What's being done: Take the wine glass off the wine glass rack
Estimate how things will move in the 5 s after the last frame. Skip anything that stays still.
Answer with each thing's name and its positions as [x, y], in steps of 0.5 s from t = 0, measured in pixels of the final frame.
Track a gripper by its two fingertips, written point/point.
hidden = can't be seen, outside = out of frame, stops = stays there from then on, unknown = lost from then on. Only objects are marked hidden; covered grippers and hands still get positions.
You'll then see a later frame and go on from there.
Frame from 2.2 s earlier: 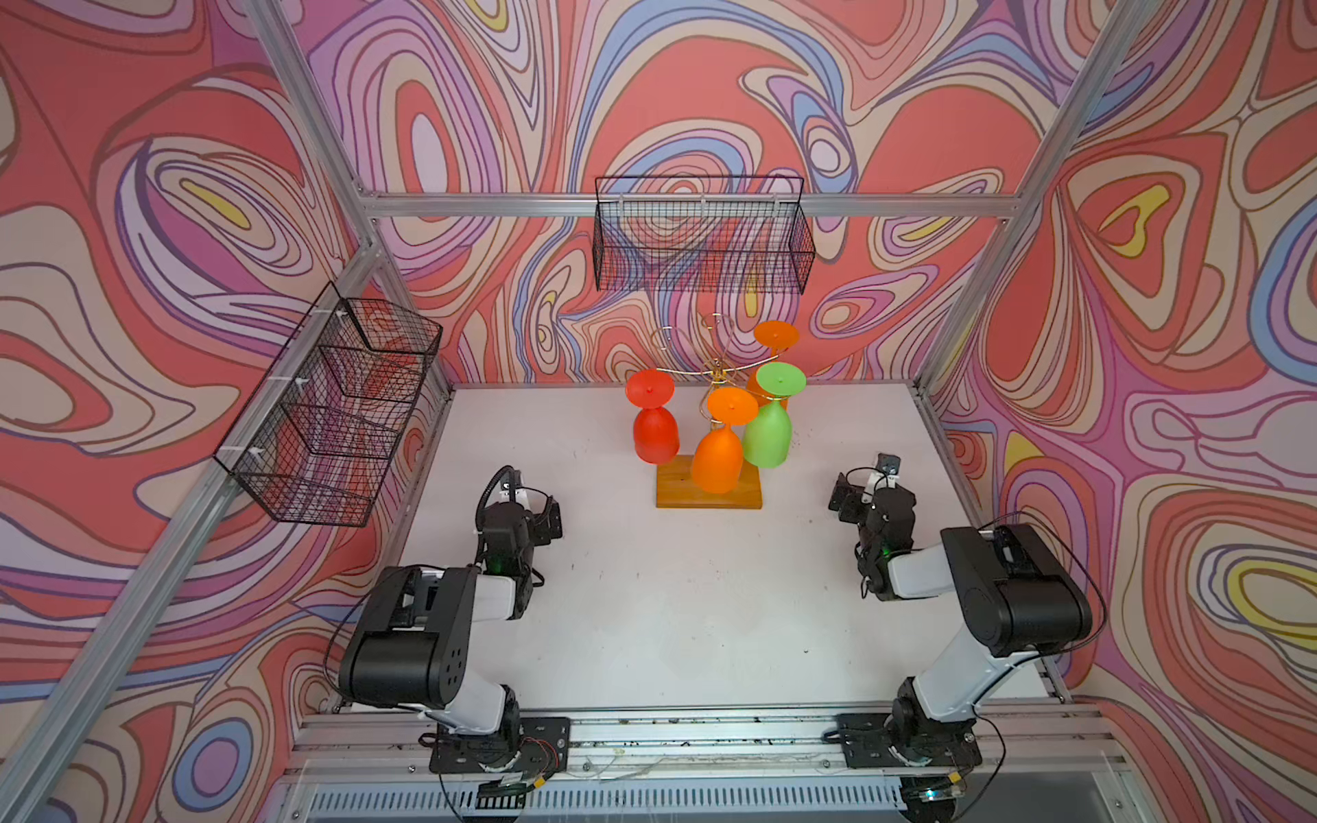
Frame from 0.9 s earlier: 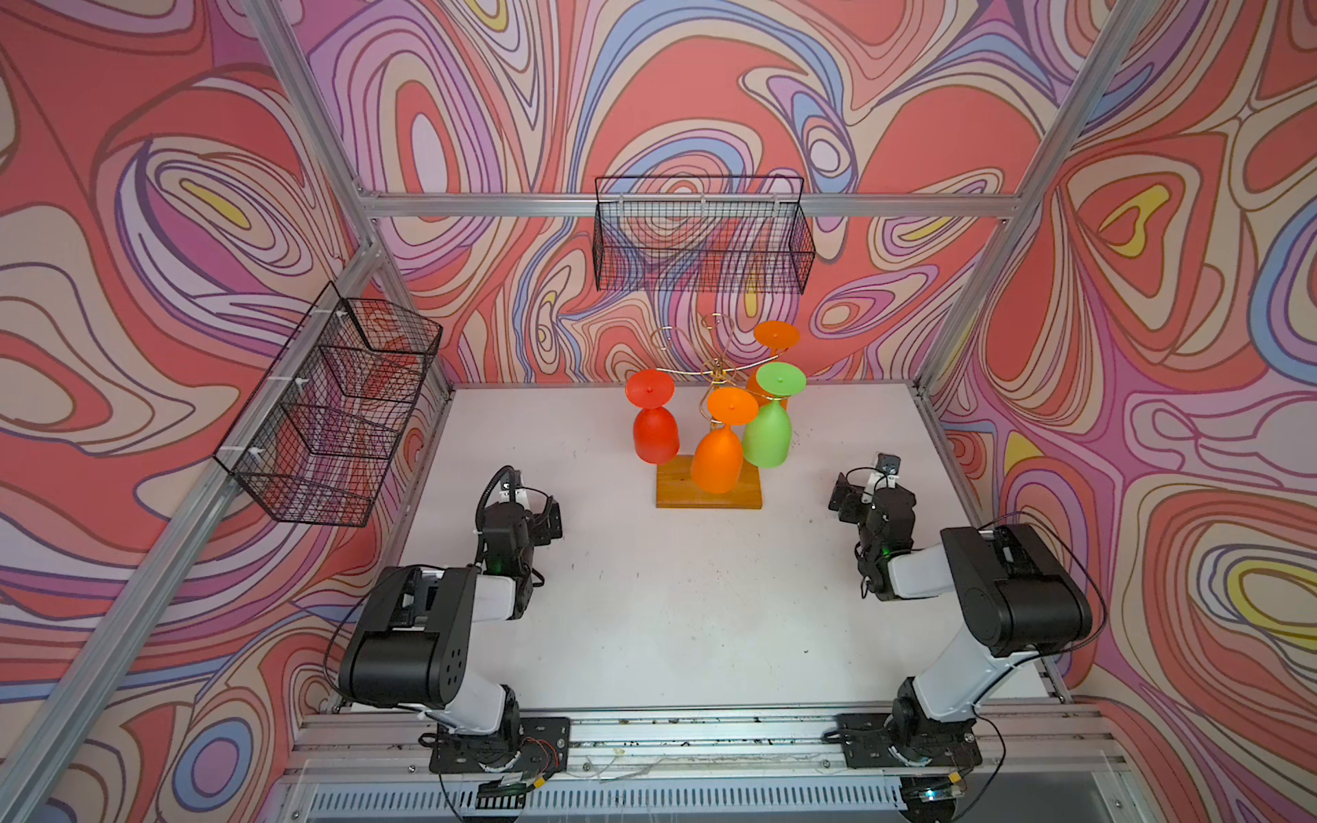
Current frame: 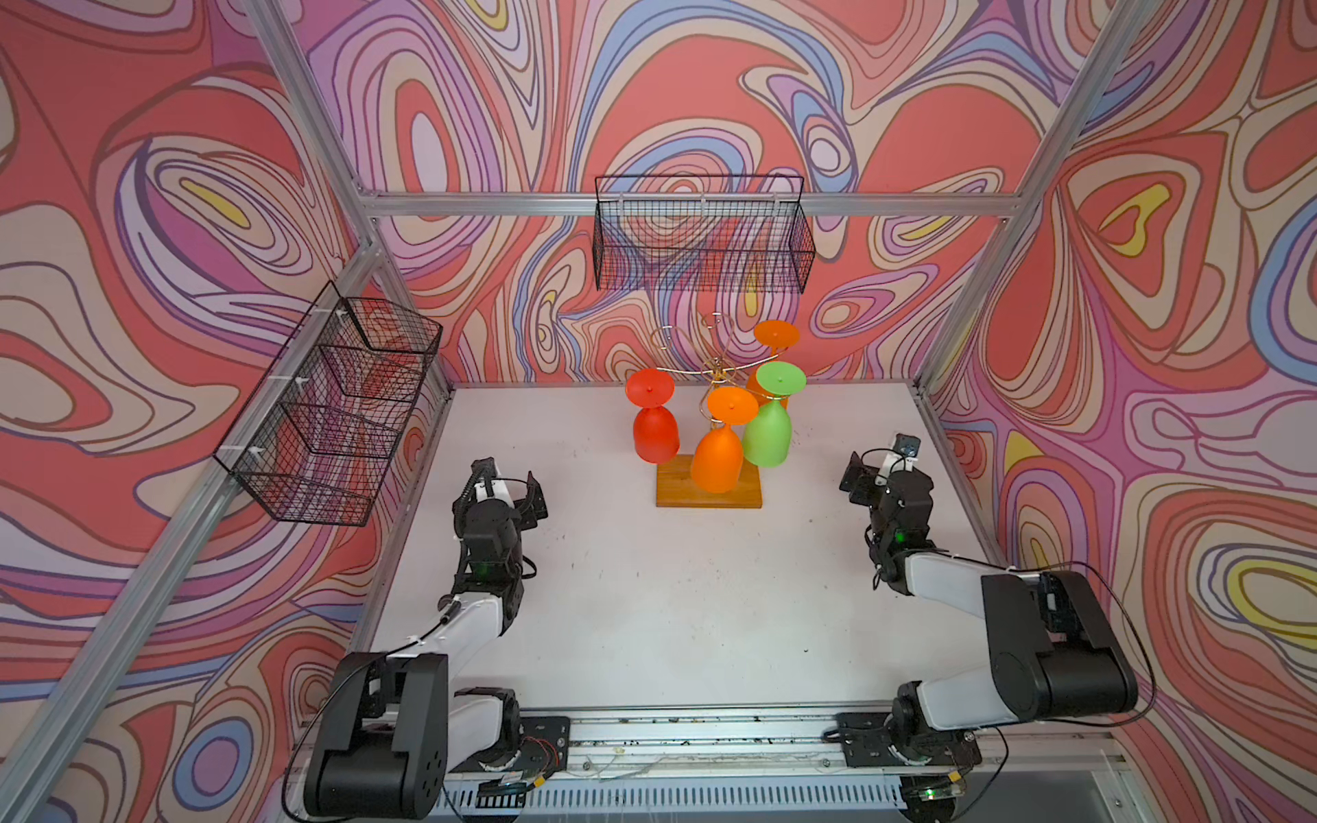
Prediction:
robot's left gripper: [475, 487]/[528, 475] [498, 469]/[541, 451] [508, 465]/[551, 449] stops
robot's right gripper: [853, 455]/[900, 465] [873, 406]/[919, 423] [879, 351]/[914, 376] [840, 334]/[853, 361] [827, 337]/[834, 362] [811, 341]/[816, 363] [811, 322]/[813, 338] [797, 324]/[799, 337] stops

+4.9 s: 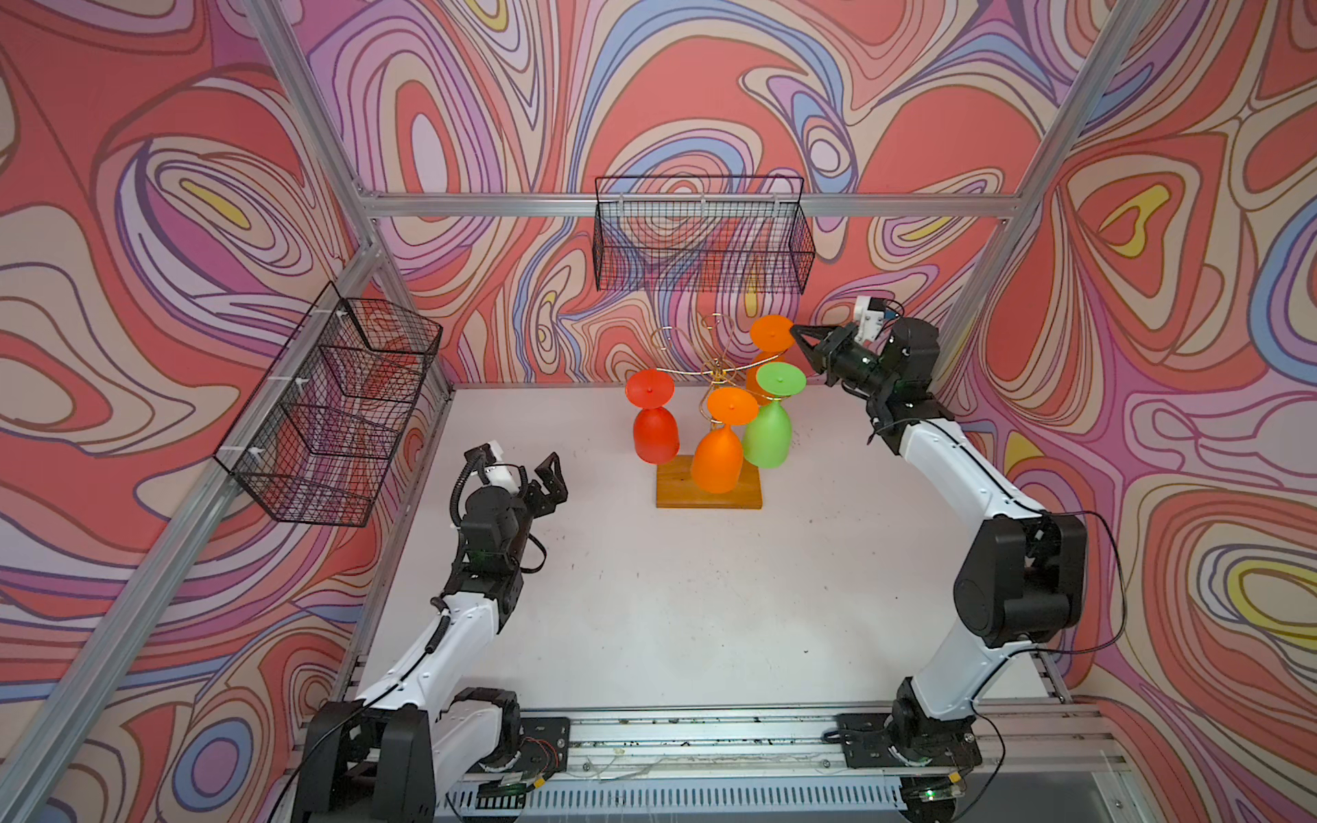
orange wine glass: [770, 370] [770, 370] [770, 372] [773, 371] [774, 372] [772, 370] [755, 358] [750, 355] [761, 348] [777, 341] [803, 335]
robot's right gripper: [792, 328]/[792, 328] [792, 331]/[792, 331] [796, 332]/[796, 332] [803, 329]/[803, 329] [803, 333]/[803, 333] [800, 332]/[800, 332] [786, 323]/[786, 323] [779, 319]/[779, 319] [781, 319]/[781, 319] [803, 311]/[803, 311] [829, 311]/[829, 311]

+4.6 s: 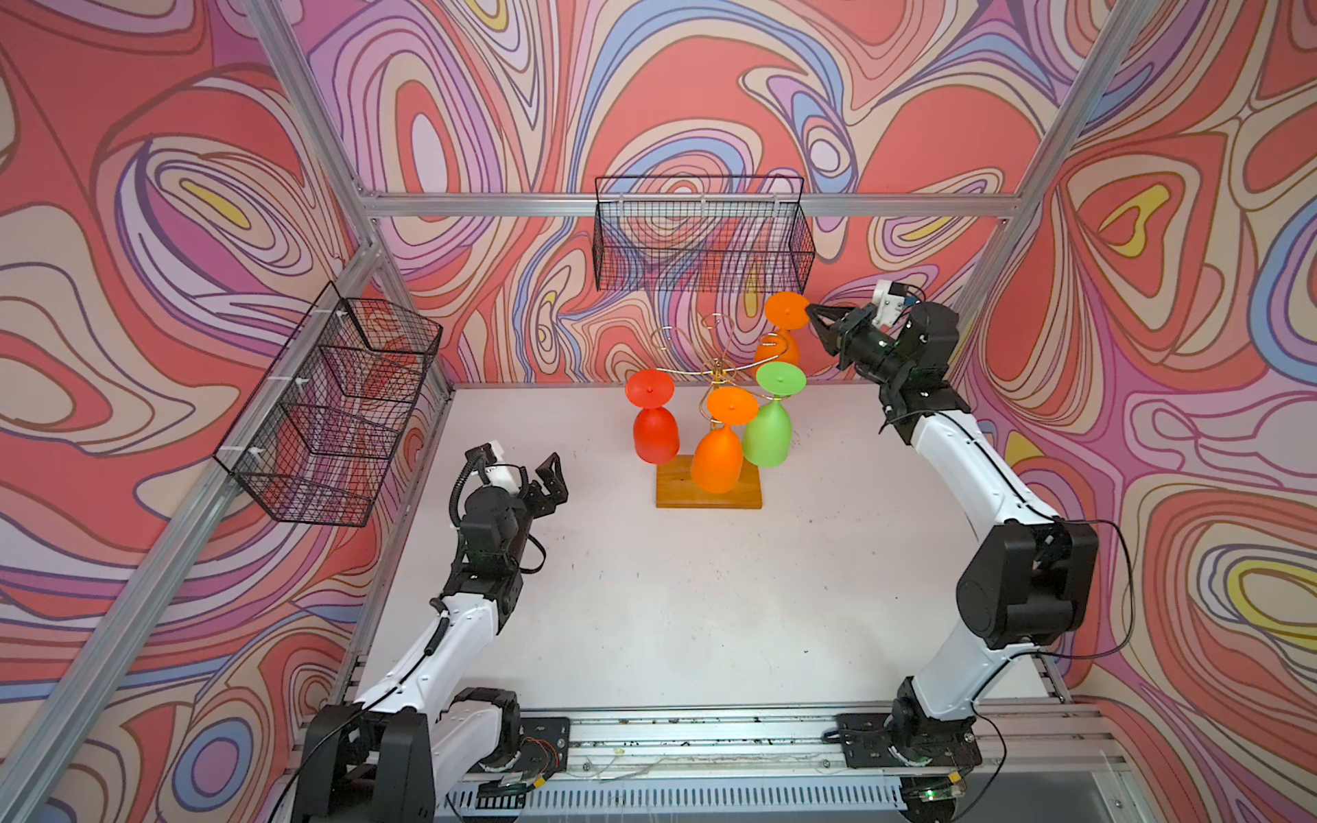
orange wine glass: [780, 339] [808, 334] [837, 328] [850, 309] [831, 277] [794, 273] [761, 287] [751, 296] [742, 303] [732, 311] [725, 317]
robot's left gripper: [509, 471]/[554, 457] [512, 469]/[557, 456] [518, 459]/[562, 449] [550, 396]/[589, 409] [619, 345]/[631, 363] [684, 326]/[684, 350] [694, 315]/[693, 339] [705, 318]/[703, 343] [703, 323]/[701, 338] [703, 341]/[703, 343] [703, 347]/[703, 348]
robot's right gripper: [809, 307]/[809, 307] [833, 311]/[833, 311] [873, 301]/[873, 301] [890, 284]/[890, 284] [907, 256]/[907, 256] [858, 262]/[858, 262] [843, 273]/[843, 273] [828, 280]/[828, 280] [820, 282]/[820, 282] [822, 275]/[821, 275] [845, 285]/[815, 292]

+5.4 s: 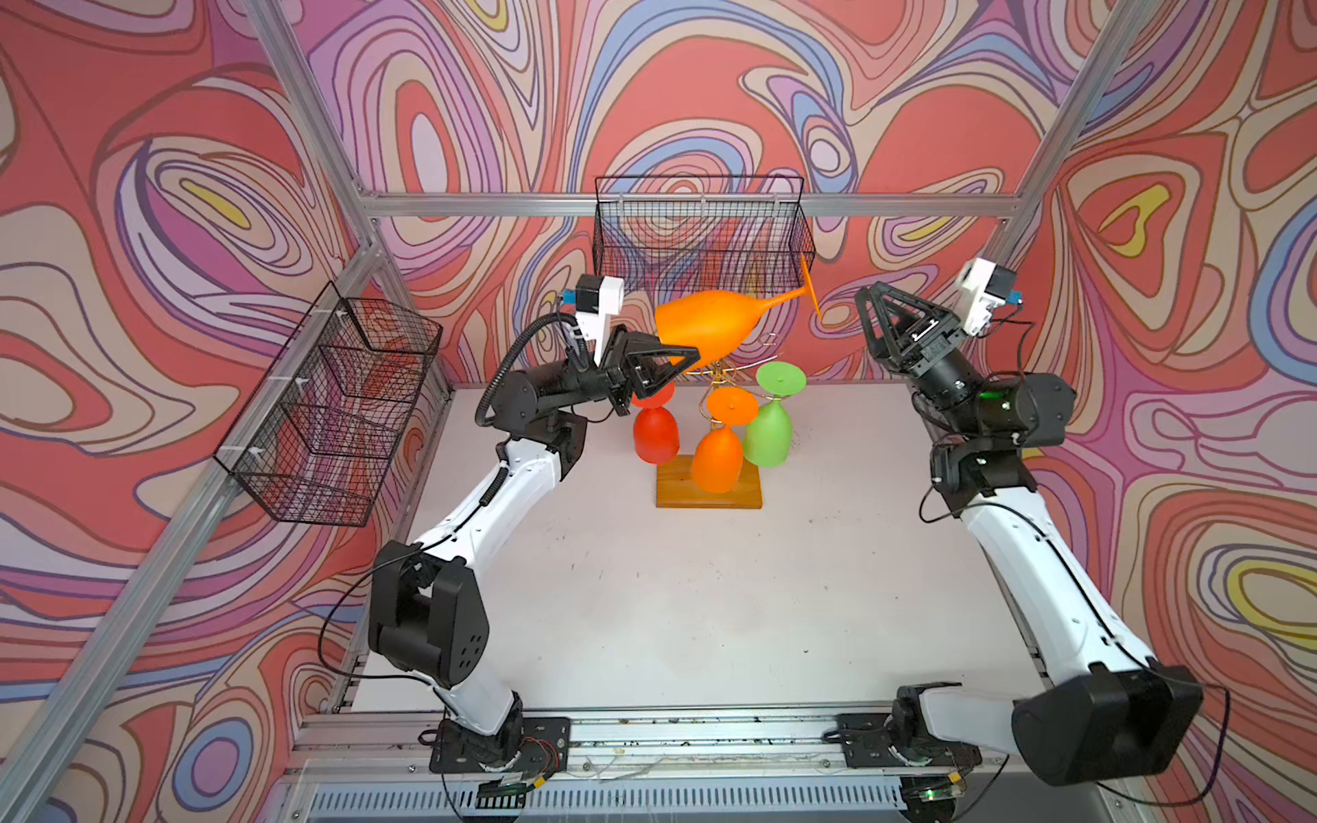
orange wine glass: [722, 321] [733, 335] [766, 418] [767, 488] [772, 538] [762, 559] stops
robot's left gripper: [697, 352]/[697, 354] [704, 351]/[705, 353] [736, 444]/[737, 447] [748, 504]/[749, 506] [759, 556]/[760, 558] [755, 575]/[756, 577] [751, 575]/[751, 577] [752, 564]/[754, 581] [754, 538]/[760, 580] [754, 512]/[763, 564] [716, 456]/[739, 516]
robot's right gripper: [874, 286]/[859, 293] [891, 322]/[909, 332] [887, 360]/[916, 375] [891, 377]/[923, 394] [892, 387]/[926, 404] [903, 390]/[938, 409] [906, 393]/[942, 411] [906, 395]/[942, 414] [906, 396]/[943, 414] [905, 398]/[942, 416] [883, 391]/[913, 409]

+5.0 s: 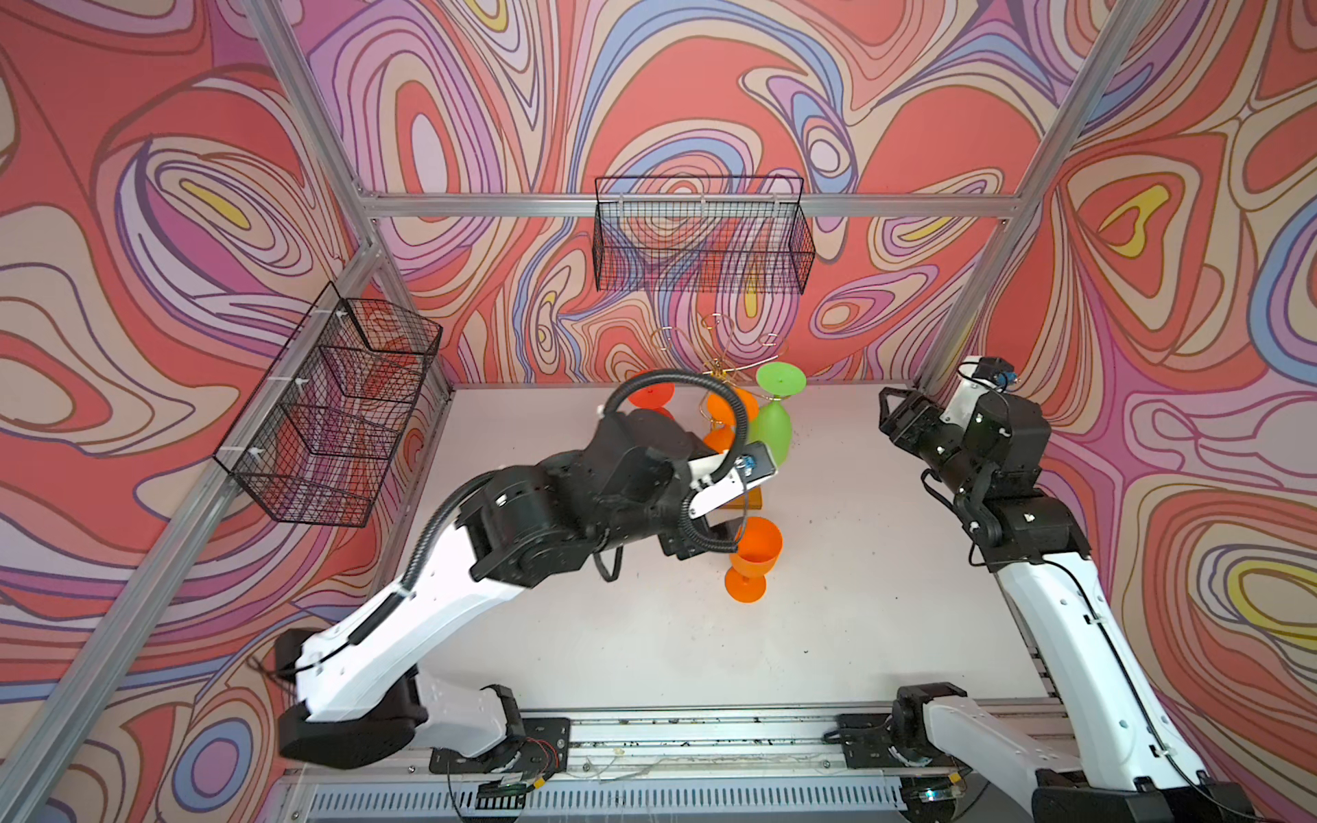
robot's left gripper: [716, 456]/[739, 516] [633, 414]/[675, 454] [620, 402]/[664, 438] stops
robot's right gripper: [883, 391]/[913, 409] [820, 366]/[830, 384] [812, 360]/[818, 378] [799, 361]/[805, 376] stops

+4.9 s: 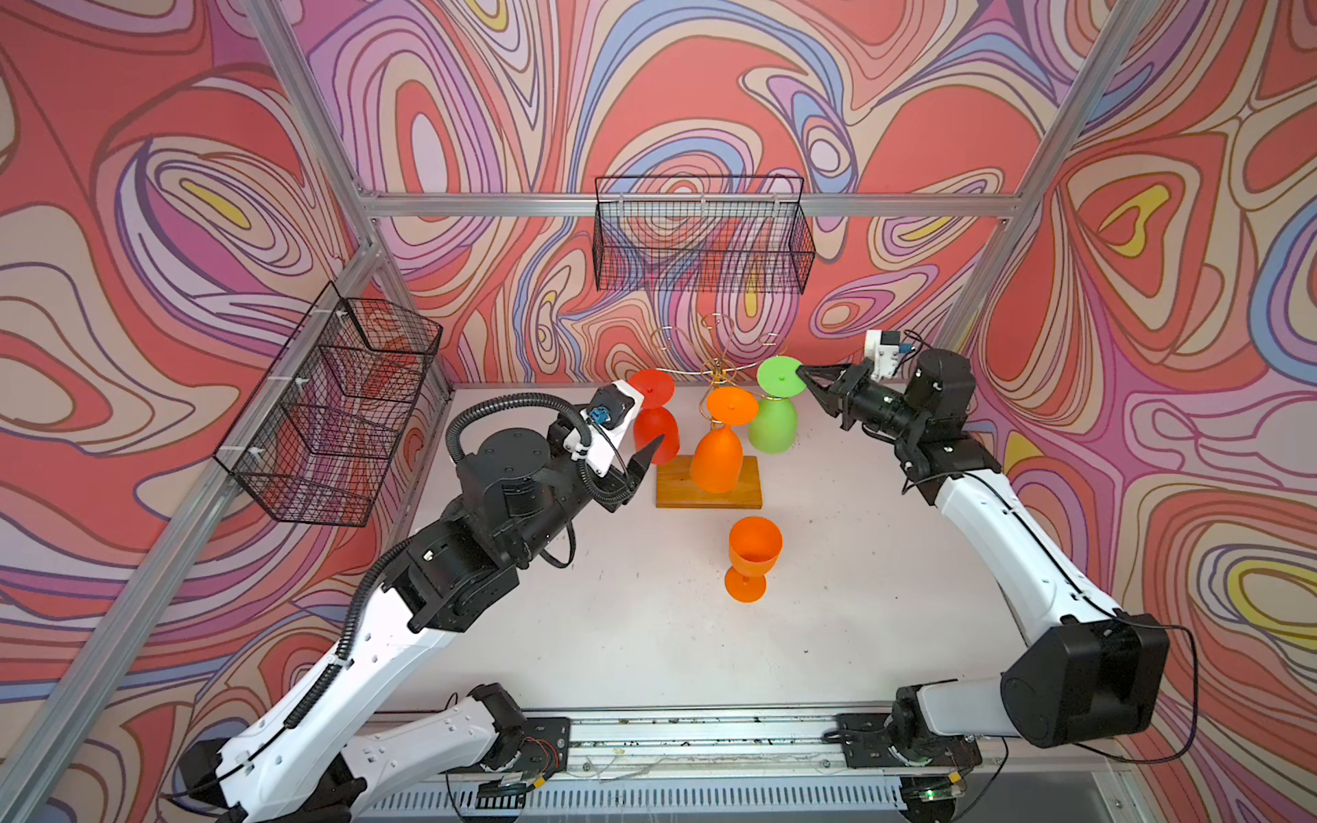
green wine glass: [776, 407] [772, 405] [776, 406] [773, 408] [767, 409] [761, 409] [759, 401] [761, 389] [766, 391] [790, 383] [823, 377]
robot's right gripper: [799, 369]/[799, 369] [797, 368]/[797, 368] [805, 369]/[805, 369] [803, 369]/[803, 369] [794, 371]/[794, 371] [786, 370]/[786, 370] [786, 361]/[786, 361] [789, 353]/[789, 353] [790, 354]/[790, 354] [817, 346]/[817, 346] [849, 343]/[849, 343]

